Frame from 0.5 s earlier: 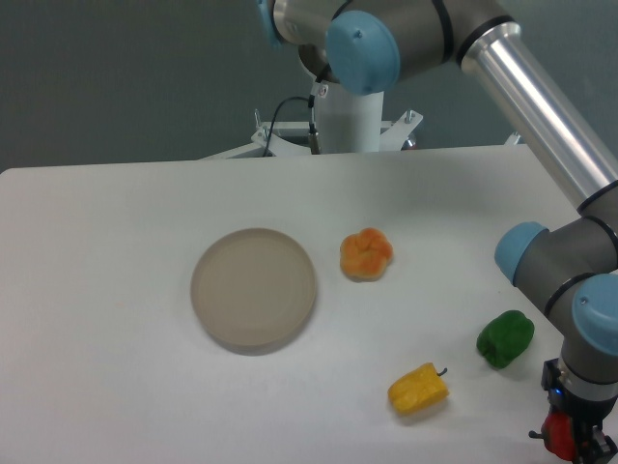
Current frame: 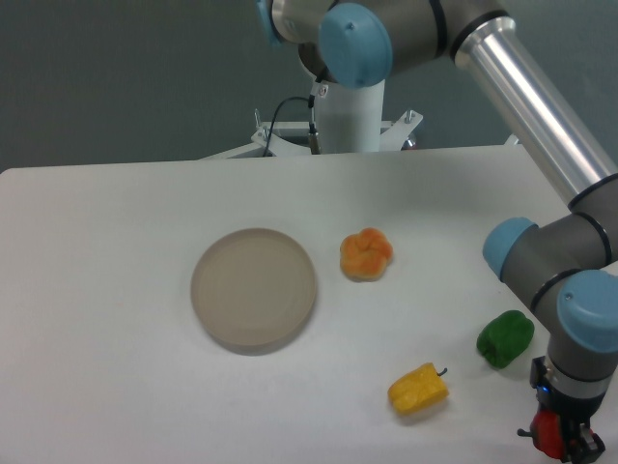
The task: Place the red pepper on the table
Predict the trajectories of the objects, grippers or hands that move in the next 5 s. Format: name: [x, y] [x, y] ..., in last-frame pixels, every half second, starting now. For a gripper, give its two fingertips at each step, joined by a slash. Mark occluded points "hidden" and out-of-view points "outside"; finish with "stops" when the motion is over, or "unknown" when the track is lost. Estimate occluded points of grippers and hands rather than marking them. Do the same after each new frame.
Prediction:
red pepper: [553, 434] [537, 381] [521, 327] [519, 269] [486, 233] [441, 234] [423, 250] [430, 253] [429, 257] stops
gripper: [567, 457]/[546, 418] [545, 424]/[526, 386] [523, 352]/[508, 316] [532, 278]/[522, 246] [488, 249]/[480, 219] [447, 248]/[435, 219] [427, 265]/[416, 237] [433, 269]/[424, 240] [430, 273]/[422, 244] [437, 280]/[424, 238] [475, 290]/[456, 247]

